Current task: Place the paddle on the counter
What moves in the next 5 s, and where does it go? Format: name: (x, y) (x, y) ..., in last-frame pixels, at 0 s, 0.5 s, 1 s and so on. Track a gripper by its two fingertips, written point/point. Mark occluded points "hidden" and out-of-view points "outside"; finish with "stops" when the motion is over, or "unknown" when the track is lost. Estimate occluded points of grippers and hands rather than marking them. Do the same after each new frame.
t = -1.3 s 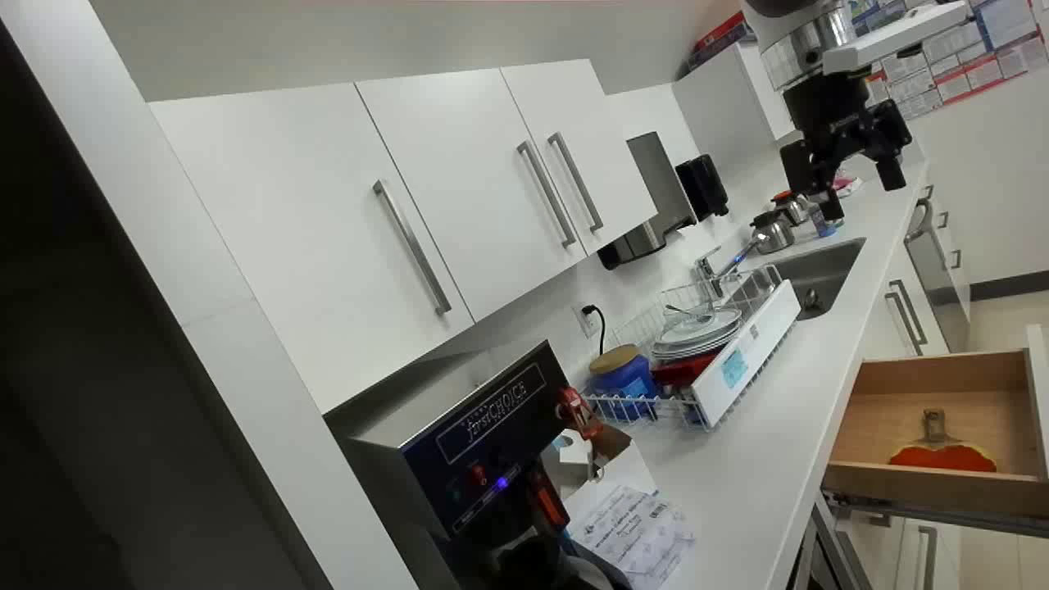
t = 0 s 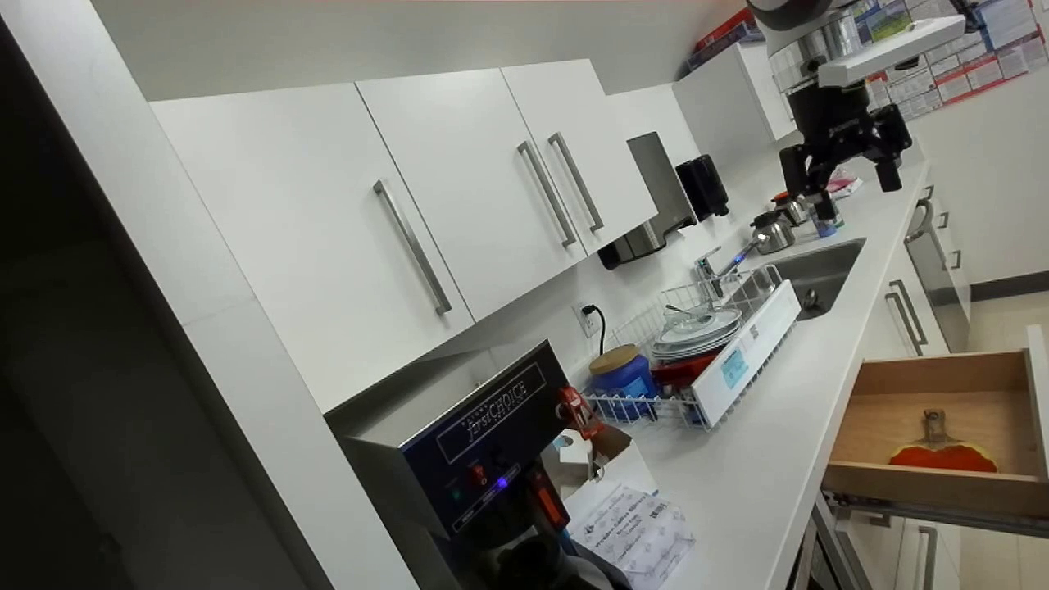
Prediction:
gripper: (884, 193)/(827, 218) (912, 226)/(853, 249) (929, 249)/(871, 274) (937, 283)/(874, 300) (950, 341)/(889, 347) (951, 356)/(891, 360) (955, 363)/(895, 367) (961, 391)/(903, 393) (961, 407)/(904, 407) (959, 417)/(904, 417) (956, 429)/(912, 428)

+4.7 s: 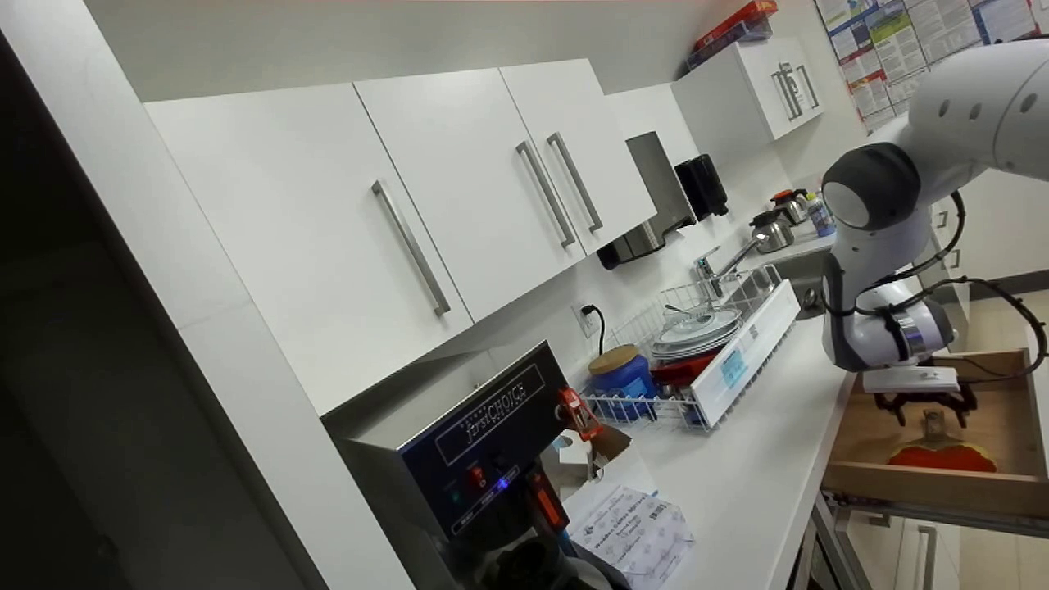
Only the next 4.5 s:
red ping-pong paddle: (941, 456) (938, 455) (927, 451) (920, 436) (915, 406) (866, 395) (801, 407) (751, 442) (739, 471) (739, 485)
gripper: (960, 422)/(905, 421) (949, 430)/(919, 430) (940, 428)/(922, 428) (935, 405)/(917, 405) (931, 372)/(913, 374) (893, 358)/(875, 359) (825, 376)/(809, 376) (773, 410)/(758, 408) (772, 438)/(756, 436) (772, 452)/(756, 450)

